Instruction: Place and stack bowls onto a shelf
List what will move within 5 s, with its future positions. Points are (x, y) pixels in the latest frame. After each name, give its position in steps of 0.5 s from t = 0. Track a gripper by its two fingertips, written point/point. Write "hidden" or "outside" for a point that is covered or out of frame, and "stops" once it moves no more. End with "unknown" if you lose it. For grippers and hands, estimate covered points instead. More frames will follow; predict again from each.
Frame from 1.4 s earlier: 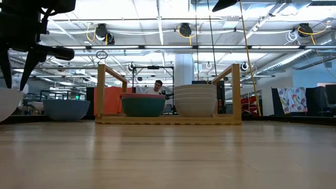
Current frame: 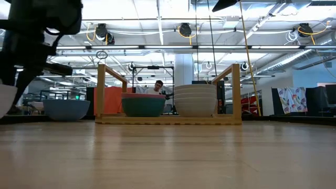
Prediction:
white bowl: (0, 102) (53, 87) (106, 72) (149, 63) (147, 76) (145, 89) (144, 97) stops
robot's left gripper: (11, 111)/(10, 111) (79, 48)/(79, 48) (137, 29)/(137, 29) (138, 63)/(138, 63) (135, 78)/(135, 78) (137, 87)/(137, 87) (133, 86)/(134, 86) (130, 63)/(131, 62) (113, 51)/(114, 51) (98, 65)/(99, 65) (80, 85)/(81, 85)

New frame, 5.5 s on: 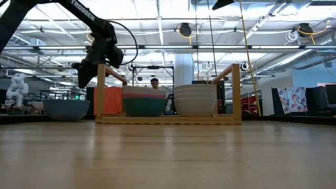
robot's left gripper: (77, 87)/(79, 87) (83, 87)/(85, 86) (86, 90)/(90, 91) (87, 94)/(91, 95) (82, 94)/(86, 95) (82, 94)/(86, 94) (73, 104)/(77, 105) (76, 93)/(80, 93) (81, 99)/(85, 99) (82, 103)/(86, 103) (86, 101)/(90, 101)

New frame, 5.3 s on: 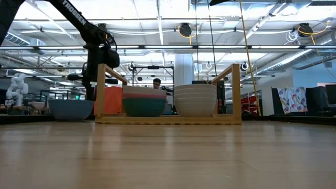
blue bowl: (71, 110) (71, 110) (67, 110) (63, 109) (67, 87) (86, 55) (120, 31) (136, 47) (144, 64) (143, 75) (144, 84)
robot's left gripper: (88, 101)/(92, 101) (89, 103)/(93, 103) (88, 104)/(92, 104) (83, 111)/(84, 111) (84, 92)/(84, 92) (94, 39)/(94, 39) (128, 17)/(128, 17) (151, 35)/(151, 35) (158, 54)/(158, 54) (156, 68)/(156, 68) (157, 82)/(157, 82)

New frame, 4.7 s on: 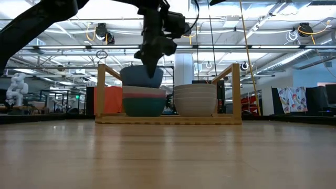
blue bowl: (142, 78) (145, 88) (145, 88) (145, 86) (145, 86) (145, 86) (145, 90) (145, 94) stops
robot's left gripper: (152, 73)/(153, 73) (158, 84)/(158, 83) (154, 83)/(155, 82) (158, 65)/(160, 64) (168, 62)/(168, 62) (165, 65)/(165, 65) (166, 71)/(166, 71) (165, 70)/(165, 70) (155, 12)/(155, 12) outside outside
robot's right gripper: (208, 3)/(208, 3) (209, 3)/(209, 3) (208, 3)/(208, 3) (209, 3)/(209, 3) (209, 3)/(209, 3) (209, 5)/(209, 5) (209, 5)/(209, 5) (209, 5)/(209, 5) outside outside outside

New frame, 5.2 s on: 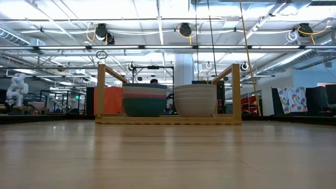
robot's right gripper: outside outside outside outside outside outside (282, 14)/(282, 14) (263, 29)/(263, 29) (259, 45)/(259, 45) (254, 56)/(254, 56) (254, 56)/(254, 56)

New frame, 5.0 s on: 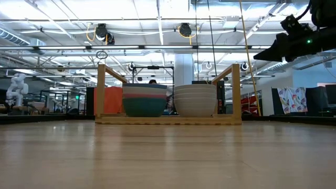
robot's left gripper: outside outside outside outside outside outside (68, 6)/(68, 5) (80, 31)/(80, 31) (85, 45)/(85, 44) (84, 49)/(84, 48) (84, 49)/(84, 49)
robot's right gripper: (254, 56)/(254, 56) (254, 58)/(254, 58) (254, 58)/(254, 58) (252, 63)/(252, 63) (252, 63)/(252, 63) (252, 63)/(252, 63) (252, 62)/(252, 62) (252, 62)/(252, 62) (252, 62)/(252, 62) (252, 65)/(252, 65) (253, 70)/(253, 70)

